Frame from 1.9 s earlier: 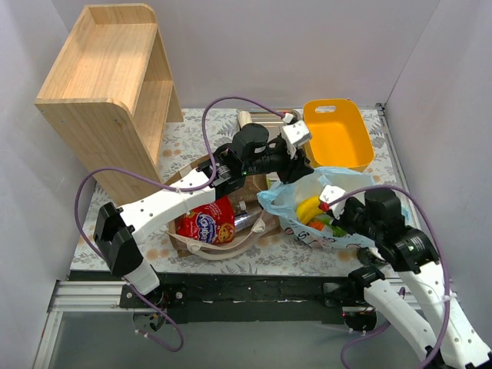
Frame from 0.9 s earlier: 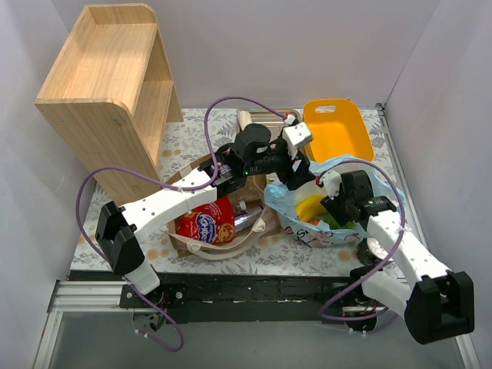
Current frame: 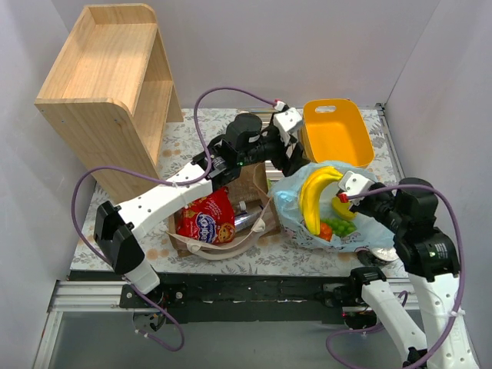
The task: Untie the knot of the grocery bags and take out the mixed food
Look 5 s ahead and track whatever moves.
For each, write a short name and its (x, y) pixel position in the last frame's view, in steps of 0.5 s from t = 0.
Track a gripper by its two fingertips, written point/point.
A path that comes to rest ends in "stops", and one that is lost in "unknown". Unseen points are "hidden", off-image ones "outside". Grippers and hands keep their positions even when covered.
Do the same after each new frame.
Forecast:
light blue plastic bag: (332, 208) (337, 209) (338, 209) (339, 209) (340, 209) (340, 209) (340, 209) (337, 209) (326, 211) (314, 212) (307, 211)
bunch of bananas: (317, 195) (317, 115) (326, 97) (324, 124) (319, 136) (325, 129) stops
yellow starfruit: (344, 208) (344, 208) (344, 208) (344, 208) (344, 208) (344, 208) (344, 208) (342, 208) (333, 209) (324, 211) (317, 210)
small orange pumpkin: (322, 231) (320, 230) (319, 229) (319, 228) (319, 228) (319, 228) (319, 228) (317, 229) (309, 230) (300, 232) (296, 232)
bunch of green grapes: (337, 227) (336, 227) (336, 227) (336, 226) (336, 225) (336, 226) (336, 226) (334, 226) (324, 227) (314, 228) (308, 229)
robot's left gripper: (296, 141)/(309, 159) (255, 110)/(276, 121) (252, 111)/(272, 128) (249, 125)/(267, 143) (245, 131)/(263, 150) (246, 131)/(264, 150) (277, 116)/(290, 141) (314, 164)/(321, 193) (323, 174)/(323, 175) (327, 175)/(327, 176) (308, 174)/(316, 190)
robot's right gripper: (351, 183)/(351, 183) (365, 100)/(365, 99) (367, 101)/(367, 101) (350, 107)/(350, 107) (331, 117)/(333, 108) (339, 104)/(348, 88) (342, 130)/(360, 111) (343, 198)/(349, 183) (329, 233)/(330, 228) (328, 248)/(328, 246) (315, 222)/(318, 209)

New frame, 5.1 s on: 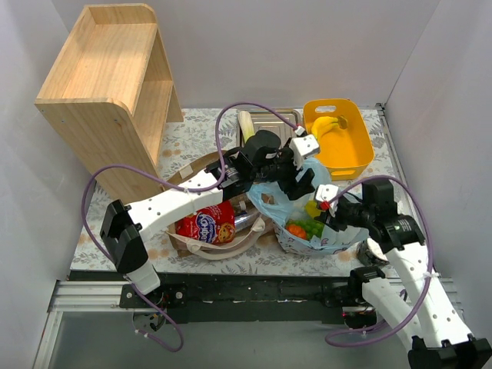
light blue plastic bag: (307, 210) (315, 208) (317, 206) (316, 208) (318, 211) (321, 209) stops
yellow starfruit: (316, 210) hidden hidden hidden (320, 216) (324, 114) hidden hidden hidden (345, 142) (344, 144)
robot's left gripper: (305, 170)/(315, 189) (307, 149)/(321, 169) (299, 155)/(313, 174) (302, 156)/(316, 175) (323, 140)/(335, 165) (242, 90)/(265, 102) (265, 124)/(281, 142) (265, 125)/(281, 143) (264, 129)/(280, 146) stops
robot's right gripper: (314, 217)/(316, 208) (307, 221)/(313, 202) (312, 219)/(320, 200) (316, 218)/(320, 208) (322, 221)/(326, 209) (318, 116)/(328, 101) (339, 111)/(350, 106) (344, 134)/(355, 133) (344, 139)/(354, 138) (342, 135)/(358, 133) (345, 120)/(363, 117)

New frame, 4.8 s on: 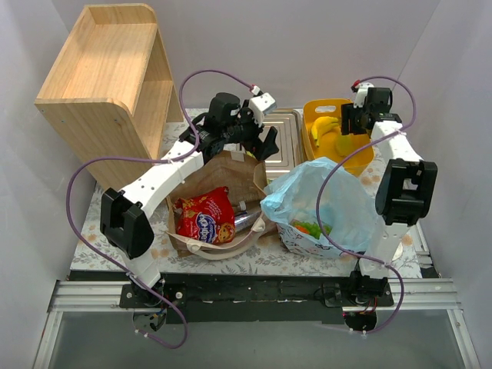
small orange pumpkin: (301, 233) hidden hidden hidden (302, 232) (300, 228) hidden hidden hidden hidden (307, 162)
robot's left gripper: (263, 131)/(279, 150) (268, 116)/(283, 138) (317, 158)/(320, 191) (320, 165)/(321, 169) (316, 176)/(316, 186) (296, 177)/(303, 201) (284, 191)/(285, 192) (275, 192)/(283, 220) (281, 212)/(282, 213) (282, 210)/(282, 211) (280, 178)/(287, 200)
robot's right gripper: (343, 129)/(359, 127) (351, 126)/(372, 121) (347, 187)/(356, 176) (323, 219)/(324, 216) (315, 258)/(315, 256) (298, 235)/(300, 220) (289, 259)/(290, 235) (299, 241)/(302, 222) (305, 220)/(312, 201) (301, 219)/(306, 195) (287, 162)/(299, 136)

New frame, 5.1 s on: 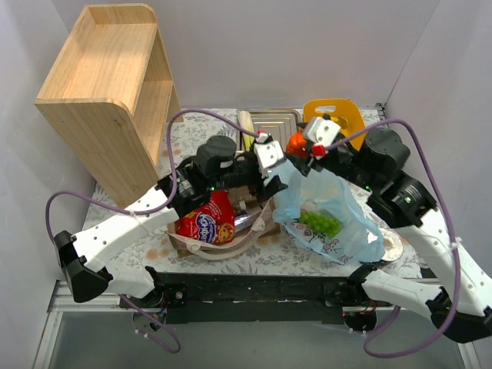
light blue plastic bag: (327, 217) (321, 210) (324, 205) (323, 199) (322, 199) (325, 200) (326, 199) (328, 199) (328, 200) (327, 201) (321, 211)
small orange pumpkin: (299, 146) (283, 109) (267, 121) (270, 130) (272, 128) (288, 127) (287, 124) (287, 123) hidden hidden (287, 123)
robot's left gripper: (278, 162)/(287, 184) (239, 122)/(256, 142) (231, 113)/(250, 131) (224, 114)/(243, 128) (229, 119)/(247, 132) (230, 118)/(248, 132) (232, 118)/(250, 132) (266, 98)/(280, 117) (312, 119)/(319, 139) (323, 148)/(328, 170) (312, 174)/(312, 175)
robot's right gripper: (281, 148)/(296, 124) (268, 102)/(281, 88) (253, 118)/(264, 109) (257, 125)/(267, 120) (251, 118)/(265, 110) (256, 114)/(271, 105) (268, 77)/(287, 62) (309, 101)/(333, 81) (331, 152)/(350, 135) (327, 207)/(330, 202) (313, 246)/(313, 245)

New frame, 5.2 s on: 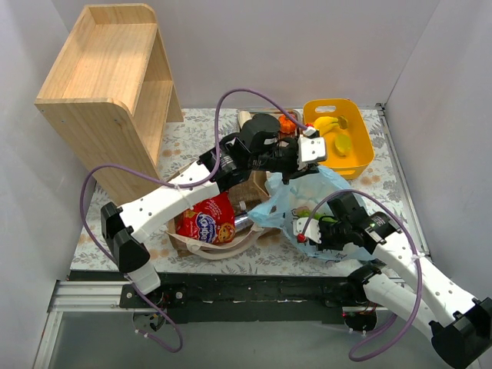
light blue plastic bag: (318, 215) (317, 212) (314, 209) (317, 208) (312, 208) (307, 206) (306, 204) (311, 201) (321, 197) (321, 196) (312, 194)
bunch of green grapes: (316, 220) (317, 224) hidden hidden hidden (303, 219) (304, 219) hidden (306, 176) (336, 110) (346, 104)
robot's left gripper: (319, 169)/(320, 170) (319, 168)/(319, 169) (311, 168)/(311, 169) (311, 169)/(311, 170) (299, 170)/(300, 171) (295, 170)/(295, 172) (292, 168)/(292, 169) (291, 164)/(291, 165) (287, 165)/(287, 166) (287, 173)/(287, 174) (271, 151)/(272, 152)
robot's right gripper: (317, 242)/(317, 242) (309, 222)/(311, 209) (305, 239)/(308, 218) (302, 223)/(305, 212) (307, 192)/(307, 192) (305, 218)/(305, 217) (306, 223)/(309, 209) (301, 192)/(301, 192) (316, 180)/(316, 180) (336, 113)/(336, 113) (347, 108)/(347, 108)

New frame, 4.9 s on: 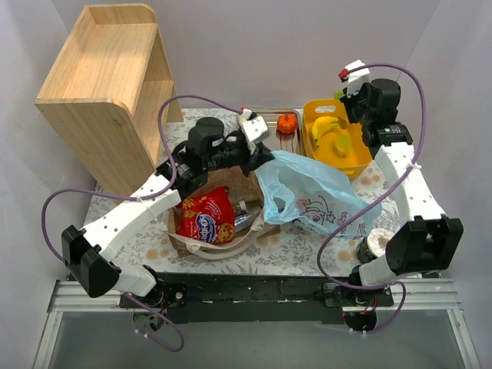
light blue plastic bag: (314, 194) (304, 192) (293, 195) (292, 191) (292, 189) (293, 193) (297, 205) (301, 206) (328, 203) (356, 199) (377, 196)
bunch of green grapes: (347, 100) (343, 123) (339, 120) (337, 122) (327, 140) (322, 149) stops
robot's left gripper: (275, 156)/(276, 157) (254, 167)/(255, 168) (236, 183)/(236, 184) (232, 180)/(232, 181) (229, 178)/(230, 180) (232, 176)/(232, 177) (249, 165)/(249, 166) (270, 165)/(270, 166) (279, 159)/(280, 162) (274, 140)/(285, 161) (273, 140)/(284, 161)
robot's right gripper: (349, 102)/(349, 102) (345, 117)/(345, 117) (353, 108)/(353, 108) (342, 118)/(342, 118) (331, 132)/(331, 132) (321, 131)/(340, 136) (325, 132)/(342, 116) (320, 188)/(332, 167) (315, 194)/(316, 193) (376, 188)/(376, 188) (428, 183)/(428, 183)

